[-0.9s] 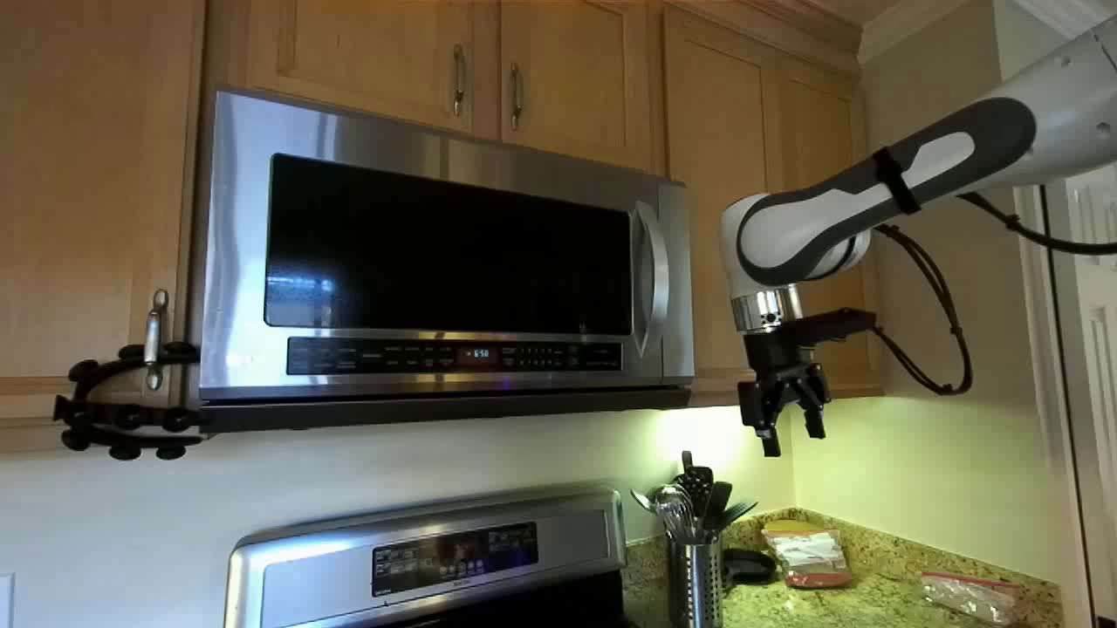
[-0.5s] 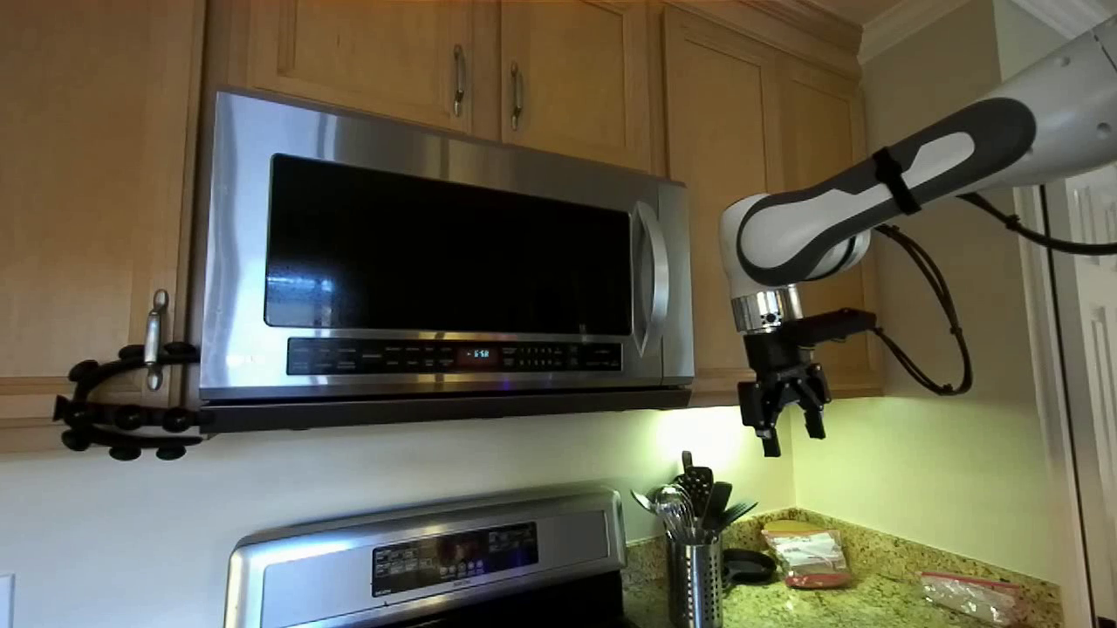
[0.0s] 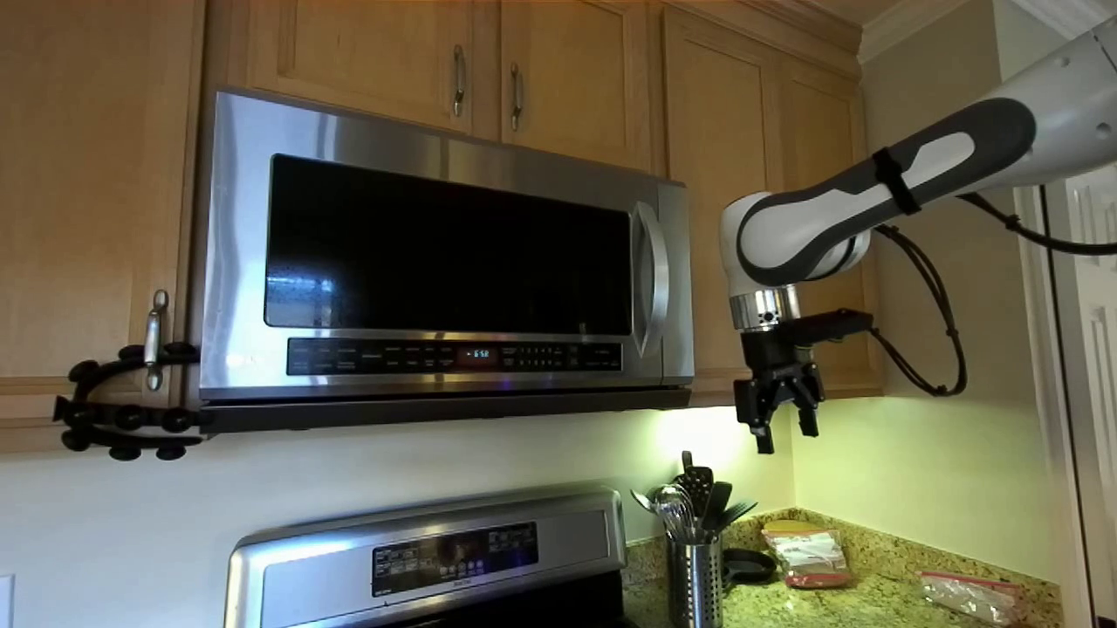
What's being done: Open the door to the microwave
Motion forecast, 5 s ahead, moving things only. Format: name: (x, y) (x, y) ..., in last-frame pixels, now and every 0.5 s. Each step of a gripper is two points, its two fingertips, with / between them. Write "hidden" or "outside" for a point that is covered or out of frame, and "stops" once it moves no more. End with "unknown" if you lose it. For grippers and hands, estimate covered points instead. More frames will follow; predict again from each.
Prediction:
gripper: (809, 437)/(769, 453) (780, 413)/(742, 427) (744, 377)/(707, 388) (725, 356)/(688, 366) (719, 348)/(682, 356) (703, 301)/(664, 303) (684, 296)/(646, 290) (662, 295)/(639, 291) (653, 296)/(645, 294) (656, 300)/(654, 300) (686, 296)/(678, 296)

